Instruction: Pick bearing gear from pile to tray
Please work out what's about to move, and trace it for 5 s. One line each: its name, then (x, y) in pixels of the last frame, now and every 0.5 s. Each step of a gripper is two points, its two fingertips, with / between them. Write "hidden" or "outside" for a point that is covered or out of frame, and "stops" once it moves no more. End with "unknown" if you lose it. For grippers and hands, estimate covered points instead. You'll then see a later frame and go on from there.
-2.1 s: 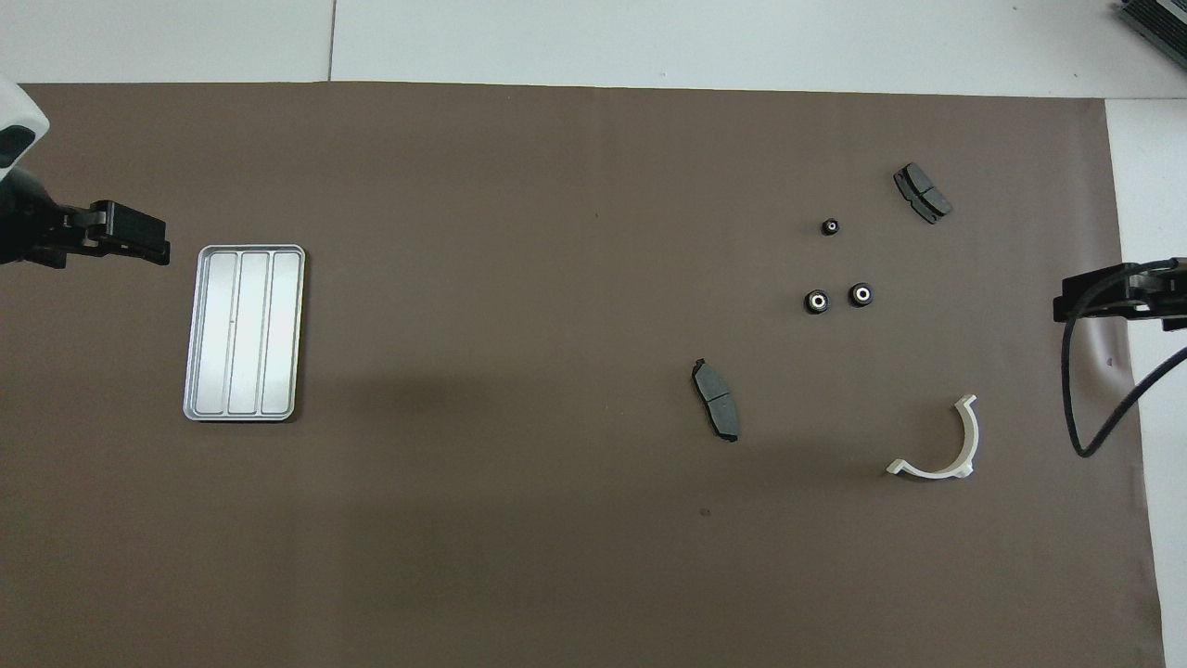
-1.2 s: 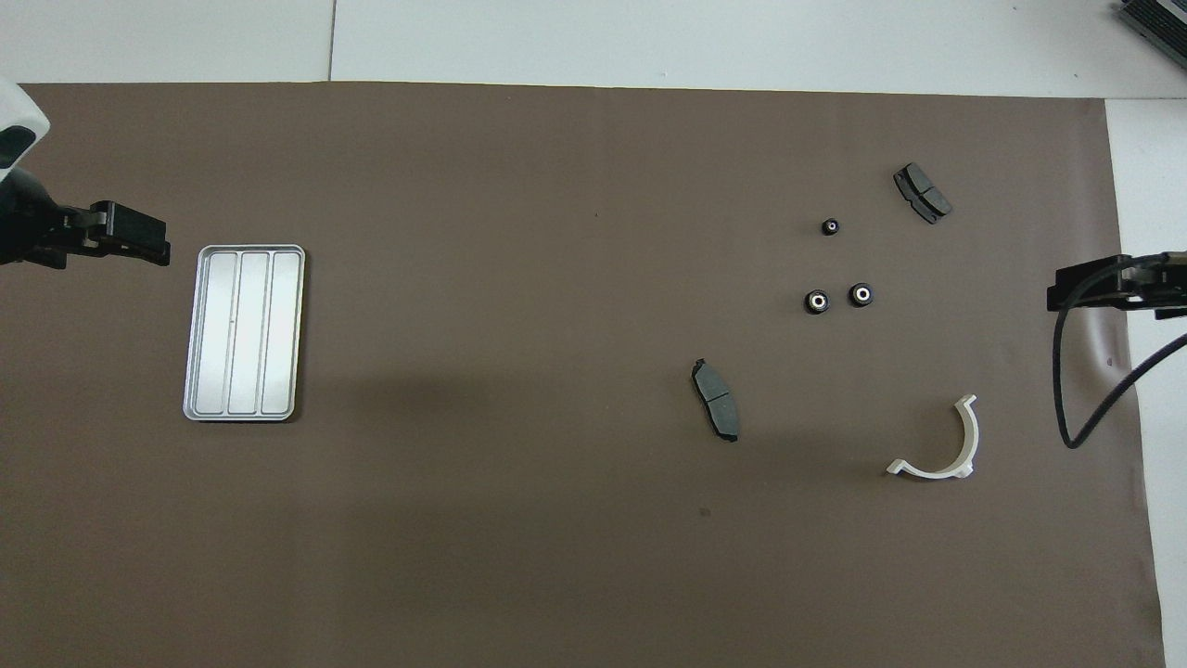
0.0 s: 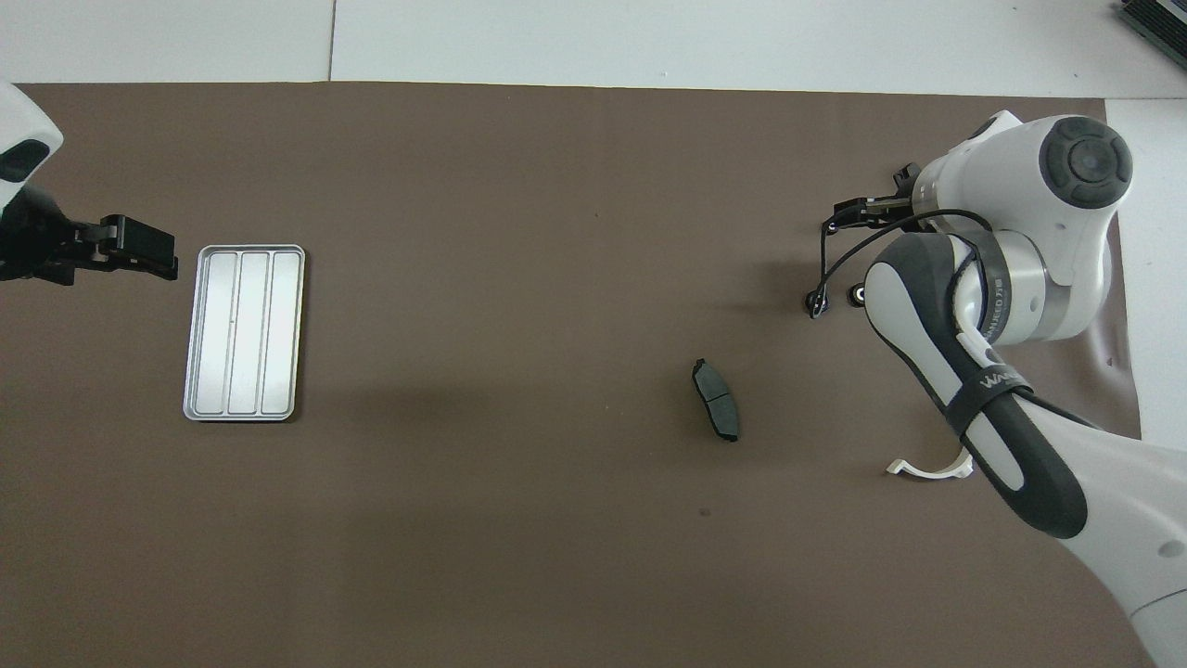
robot's left gripper: (166, 266)/(67, 271) (169, 262)/(69, 268) (174, 275)/(75, 284) (171, 281)/(71, 290) (165, 288)/(66, 297) (162, 272)/(65, 275) stops
robot's right gripper: (916, 217)/(848, 219) (867, 217)/(806, 216) (853, 221)/(804, 220) (847, 223)/(808, 222) (847, 223)/(809, 222) (848, 223)/(812, 223) (840, 224)/(824, 223) (841, 227)/(825, 226) (785, 227)/(767, 224) (612, 279)/(596, 273) (544, 328)/(528, 323)

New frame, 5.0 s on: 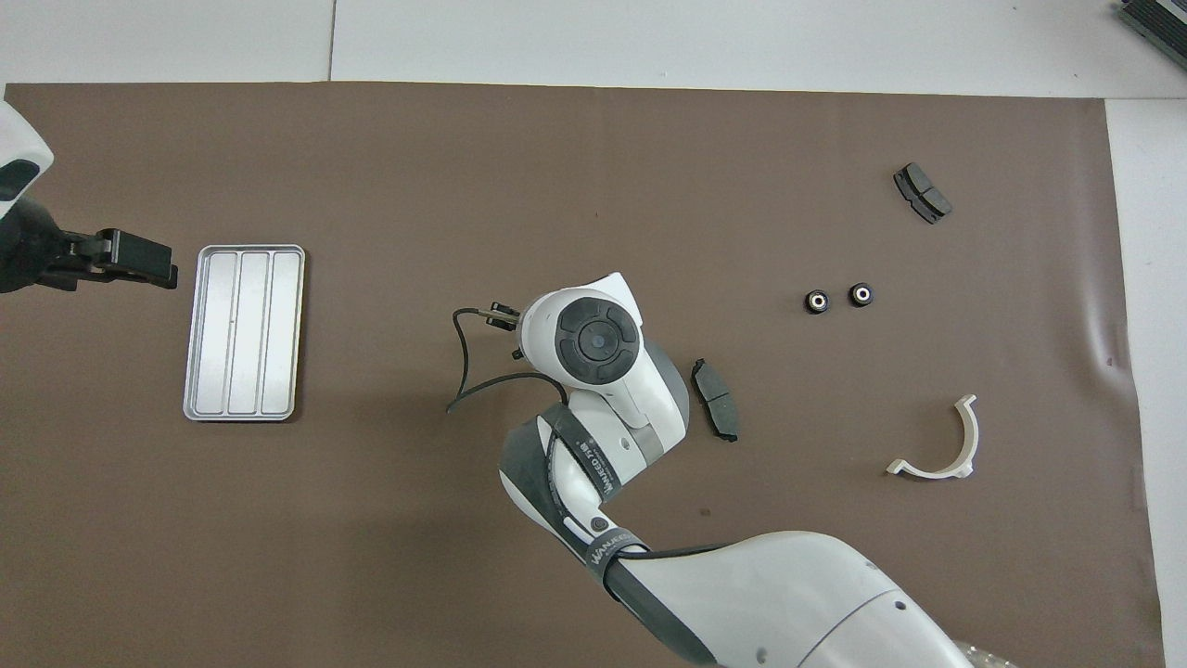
robot's left gripper: (165, 275)/(69, 277) (170, 280)/(74, 283) (211, 284)/(117, 294) (364, 281)/(280, 299) (470, 283)/(396, 307) (547, 273)/(484, 301) (567, 311)/(509, 333) (568, 331)/(514, 351) (569, 326)/(519, 346) (564, 330)/(520, 347) (559, 331)/(522, 345)
robot's right gripper: (543, 329)/(527, 324) (571, 335)/(513, 316) (703, 267)/(637, 249) (828, 256)/(761, 258) (856, 277)/(795, 292) (854, 295)/(794, 310) (840, 308)/(801, 319) (842, 304)/(803, 314) stops

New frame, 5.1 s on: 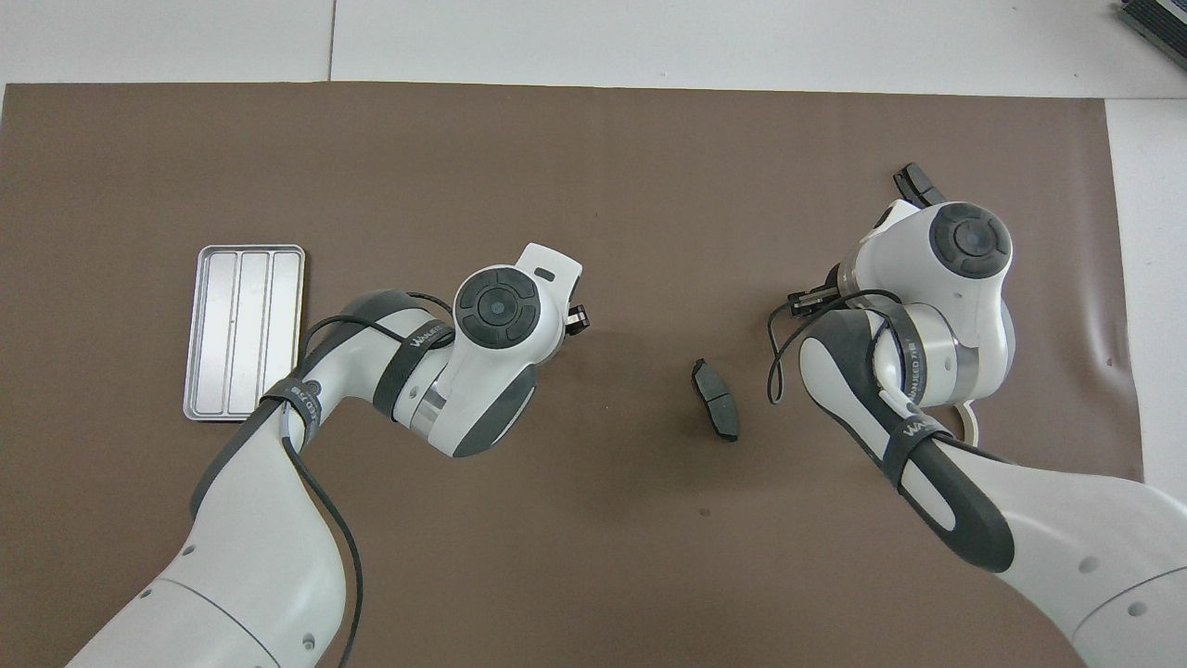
robot's left gripper: (556, 331)/(524, 343) (552, 332)/(526, 342) (546, 333)/(529, 340) (545, 333)/(530, 339) (526, 313)/(510, 319) (422, 279)/(404, 283) (289, 278)/(271, 276) (241, 292)/(223, 290) (266, 306)/(249, 304) (276, 309)/(259, 308) (277, 302)/(253, 301)
robot's right gripper: (835, 301)/(802, 308) (829, 302)/(806, 307) (826, 298)/(804, 303) (832, 286)/(807, 288) (781, 296)/(755, 296) (691, 316)/(665, 313) (591, 347)/(567, 341) (576, 359)/(552, 354) (607, 352)/(544, 338) (749, 272)/(682, 258) (875, 254)/(808, 261)

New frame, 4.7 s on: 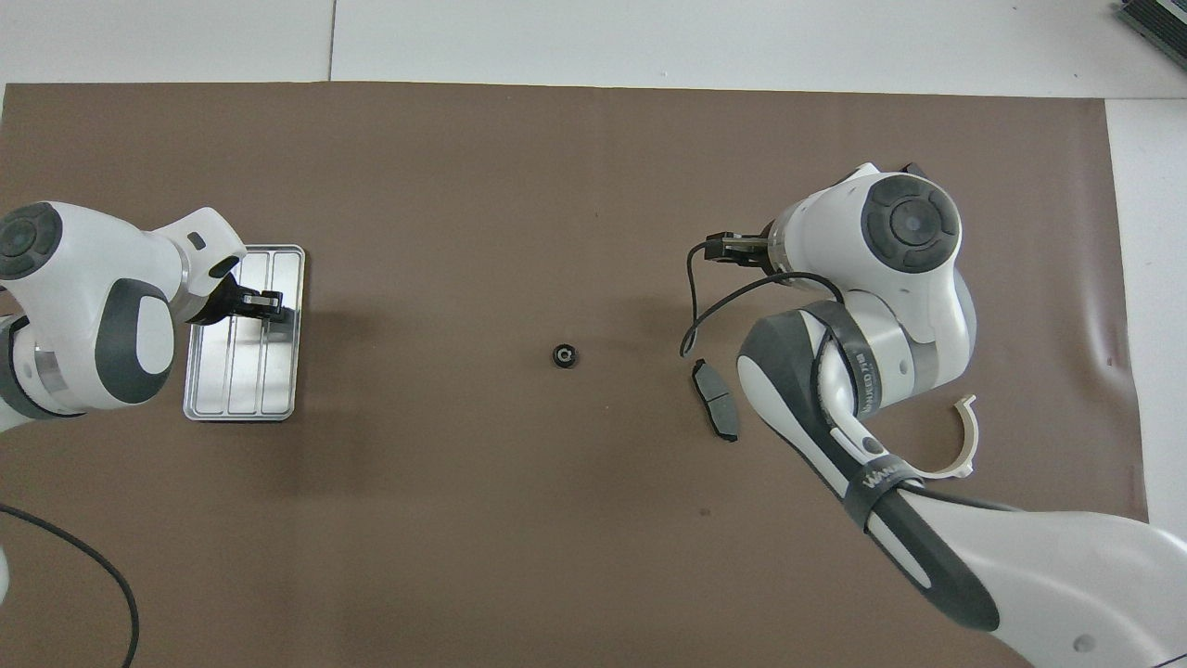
robot's left gripper: (276, 309)/(260, 308) (274, 297)/(248, 295) (327, 277)/(300, 279) (450, 295)/(427, 302) (541, 319)/(510, 332) (574, 322)/(534, 337) (579, 328)/(537, 343) (586, 346)/(546, 360) (588, 357)/(552, 369) (580, 359)/(555, 367) (577, 360)/(557, 366)
robot's right gripper: (800, 259)/(732, 253) (905, 256)/(840, 273) (902, 277)/(843, 298) (889, 286)/(842, 302) (884, 287)/(843, 301) (881, 288)/(842, 301) (881, 290)/(843, 302) (875, 291)/(854, 297) (867, 285)/(845, 291) (868, 273)/(844, 277) (881, 273)/(856, 276)

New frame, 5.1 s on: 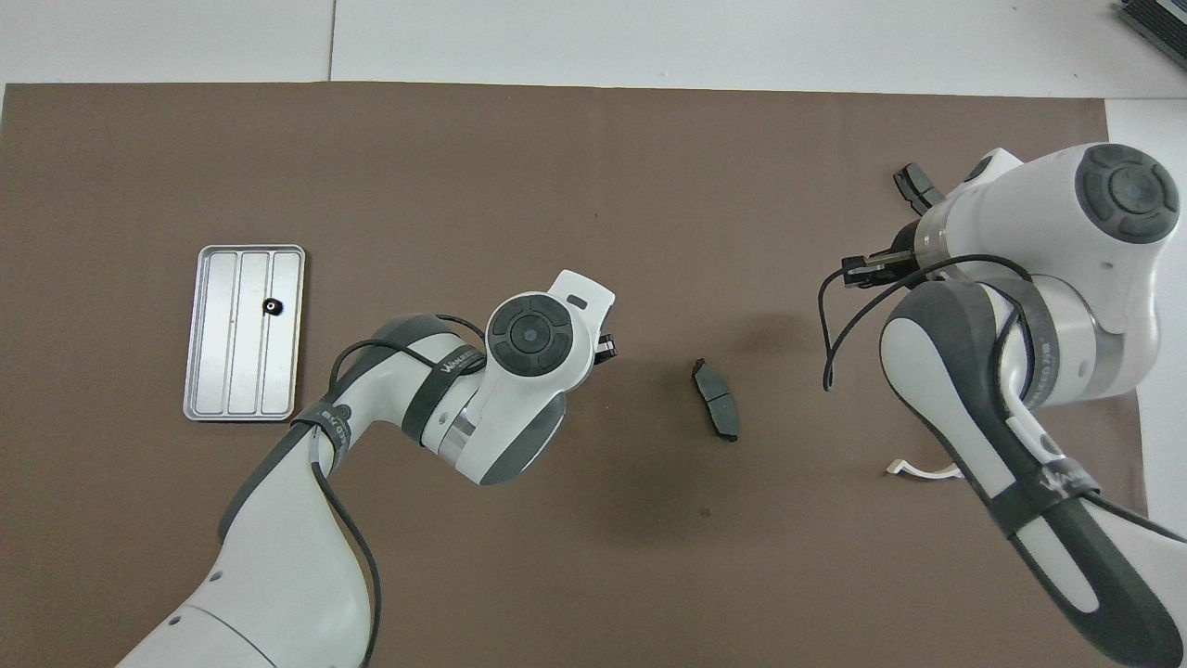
robot's left gripper: (577, 360)/(557, 366) (521, 314)/(500, 321) (353, 281)/(330, 284) (238, 307)/(216, 304) (231, 336)/(207, 331) (256, 324)/(207, 317) (387, 309)/(343, 316) (502, 312)/(460, 327) (579, 332)/(543, 346) (589, 331)/(555, 345) (583, 343)/(550, 356)
robot's right gripper: (878, 274)/(852, 277) (818, 289)/(792, 288) (670, 318)/(644, 315) (586, 354)/(562, 350) (583, 359)/(557, 355) (633, 327)/(570, 314) (781, 252)/(710, 238) (899, 230)/(819, 217) (1039, 258)/(946, 245) (1183, 301)/(1076, 287) (1173, 324)/(1068, 310)

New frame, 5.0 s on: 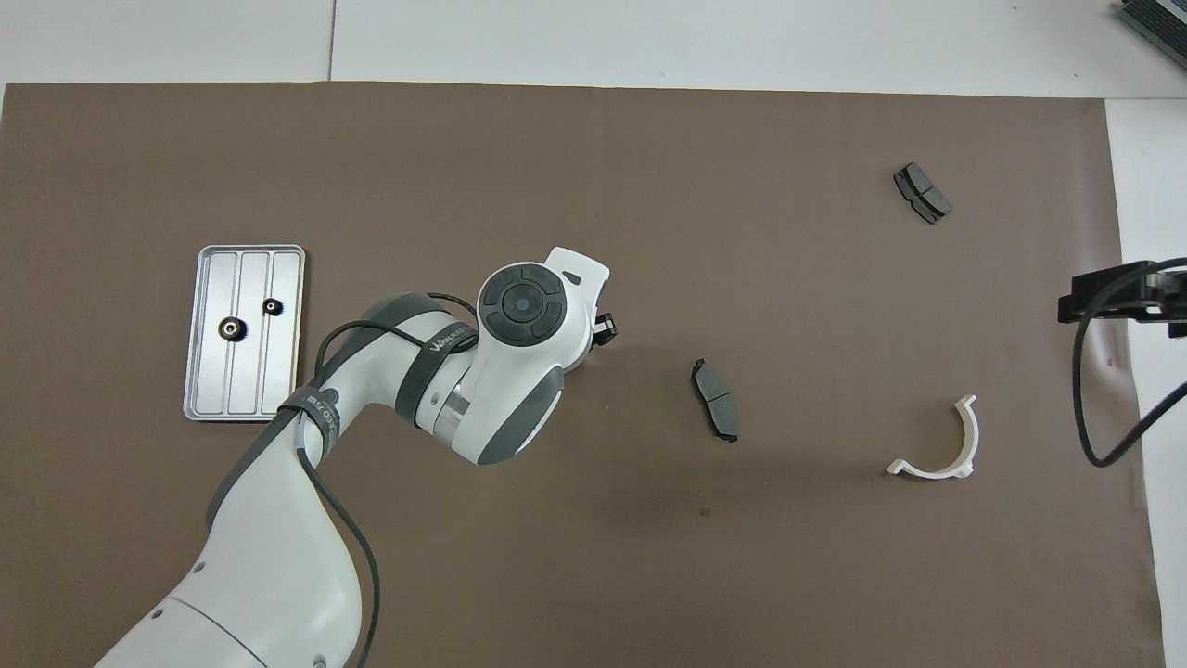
robot's left gripper: (584, 342)/(550, 356) (581, 353)/(549, 366) (586, 359)/(554, 371) (589, 362)/(559, 373) (591, 364)/(563, 374) (584, 359)/(560, 368) (579, 353)/(557, 361) (578, 353)/(558, 361) (573, 348)/(552, 356) (539, 311)/(518, 321) (405, 262)/(382, 269)
robot's right gripper: (1174, 323)/(1069, 310) (1167, 325)/(1062, 313) (1160, 329)/(1056, 318) (1152, 329)/(1048, 323) stops

